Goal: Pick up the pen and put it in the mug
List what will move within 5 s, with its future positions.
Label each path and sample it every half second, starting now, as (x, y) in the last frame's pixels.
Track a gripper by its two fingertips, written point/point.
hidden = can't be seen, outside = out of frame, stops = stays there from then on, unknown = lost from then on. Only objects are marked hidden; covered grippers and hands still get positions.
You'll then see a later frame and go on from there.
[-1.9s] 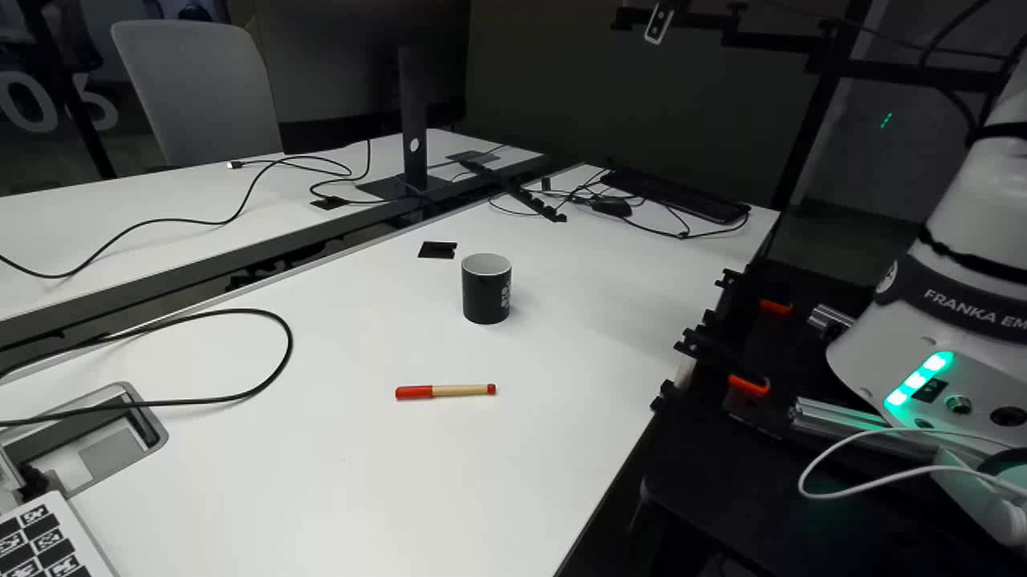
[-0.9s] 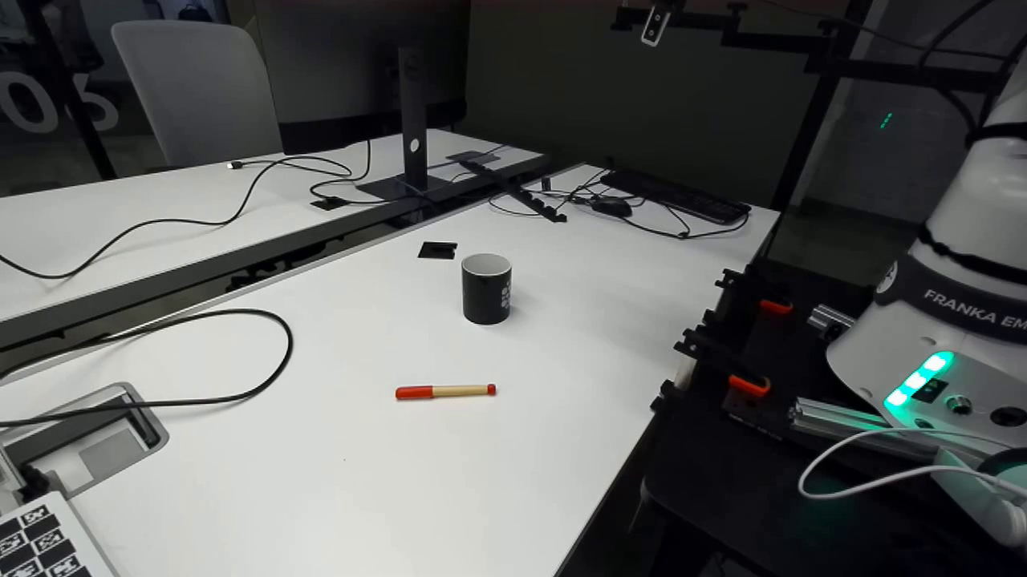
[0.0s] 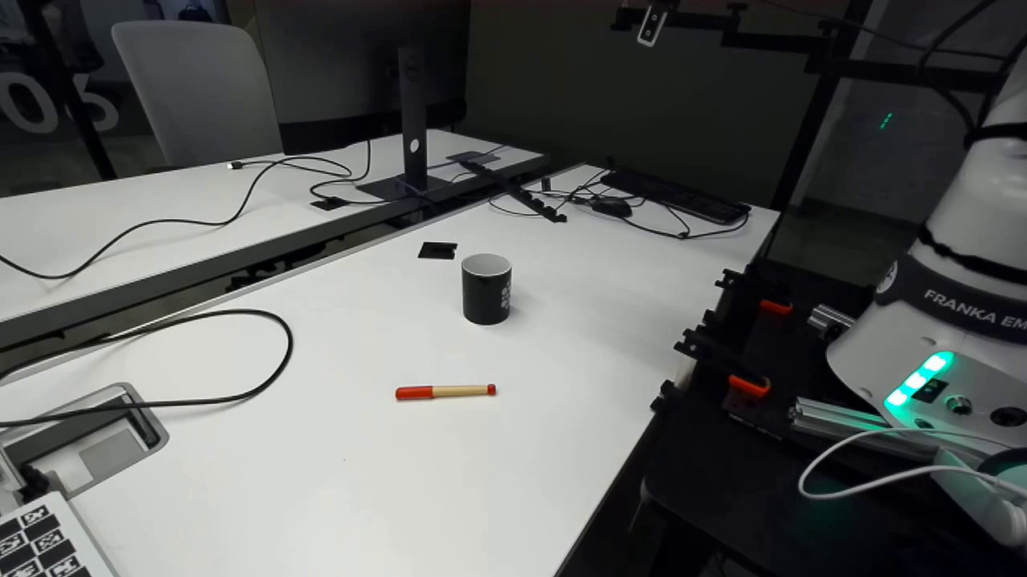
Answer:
gripper: (660, 17)/(642, 41) (604, 52)/(606, 79) (595, 62)/(599, 90) (546, 80)/(564, 109) (504, 115)/(541, 139) (469, 146)/(501, 168) (469, 166)/(485, 194) (445, 172)/(453, 202) (410, 234)/(402, 268) (404, 280)/(394, 319) (400, 281)/(386, 320)

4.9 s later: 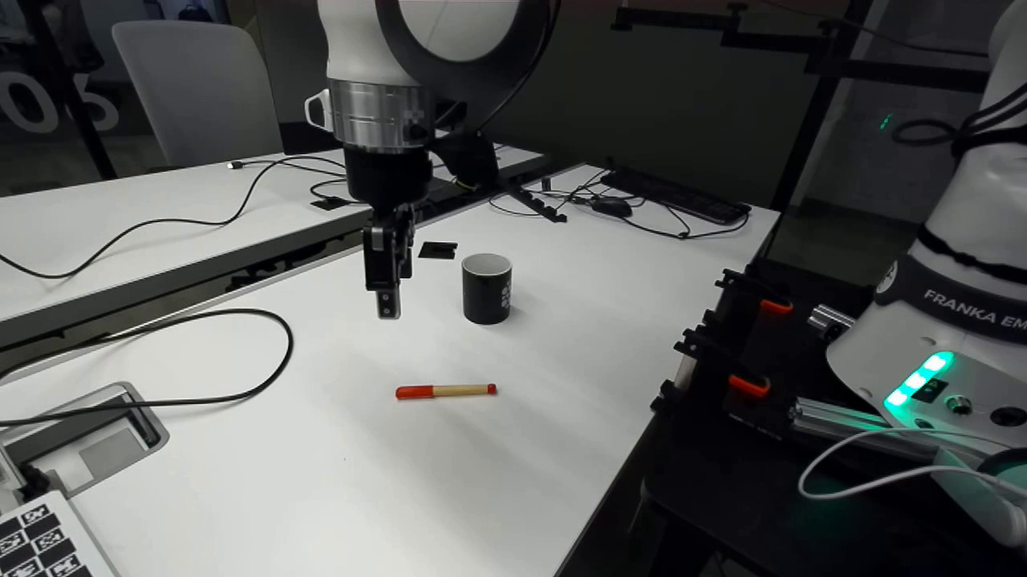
tan pen with red cap: (446, 391) (446, 391) (446, 391) (446, 391) (446, 391) (446, 391) (446, 391) (446, 391) (446, 391) (445, 392) (429, 368)
gripper: (402, 277)/(390, 316) (397, 314)/(384, 357) (413, 343)/(401, 389) (418, 341)/(405, 388) (419, 340)/(407, 387) (409, 346)/(401, 394) (408, 354)/(397, 402) (417, 367)/(406, 413) (406, 383)/(401, 402) (403, 386)/(400, 395) (388, 374)/(385, 384)

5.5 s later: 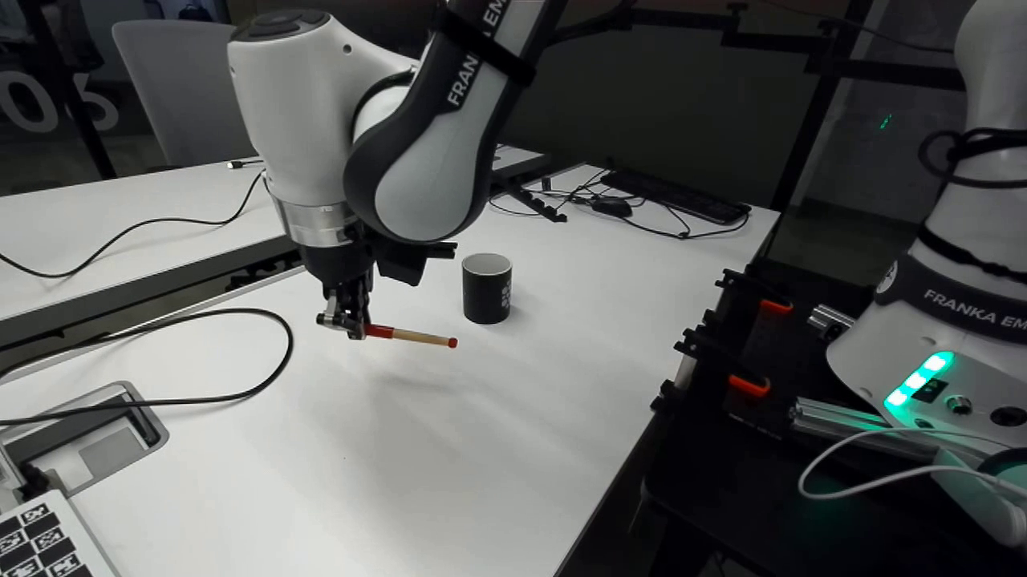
tan pen with red cap: (408, 335) (384, 296) (367, 272) (351, 251) (348, 242) (368, 244) (373, 241) (405, 223) (436, 205) (440, 216) (443, 227)
gripper: (363, 326)/(359, 336) (337, 273)/(331, 282) (348, 263)/(341, 272) (311, 214)/(303, 222) (316, 201)/(305, 207) (338, 203)/(327, 209) (346, 198)/(335, 203) (394, 178)/(383, 181) (436, 162)/(424, 164) (430, 189)/(419, 192) (430, 189)/(419, 192)

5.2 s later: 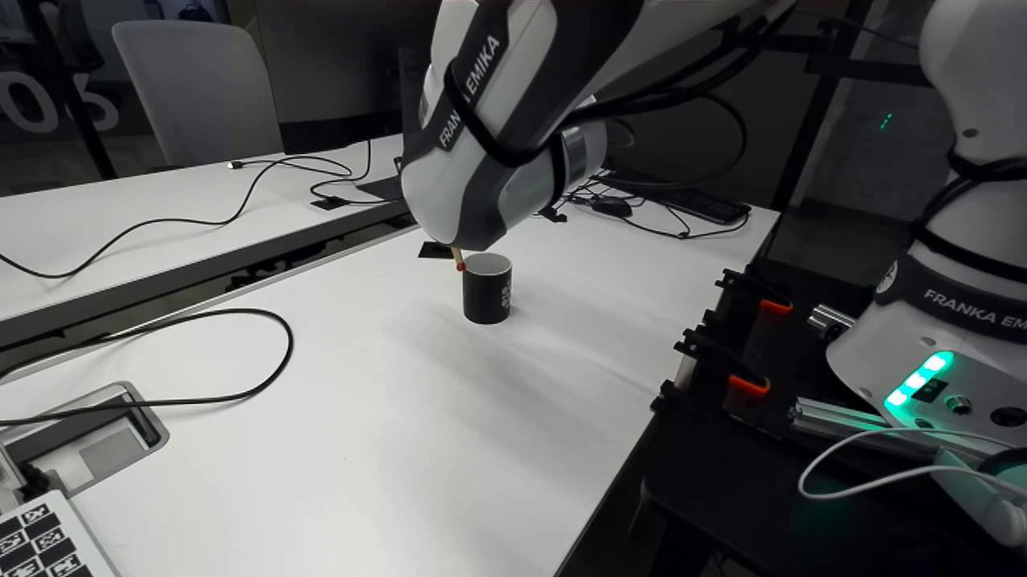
tan pen with red cap: (444, 231) (475, 206) (481, 213) hidden hidden hidden hidden hidden (483, 282) stops
gripper: (440, 188)/(428, 190) (471, 165)/(460, 167) (482, 174)/(471, 176) (487, 177)/(476, 177) (482, 171)/(471, 172) (481, 169)/(470, 170) (481, 169)/(470, 170) (482, 171)/(470, 172) (495, 171)/(455, 175) (497, 170)/(442, 178) (482, 157)/(428, 179)

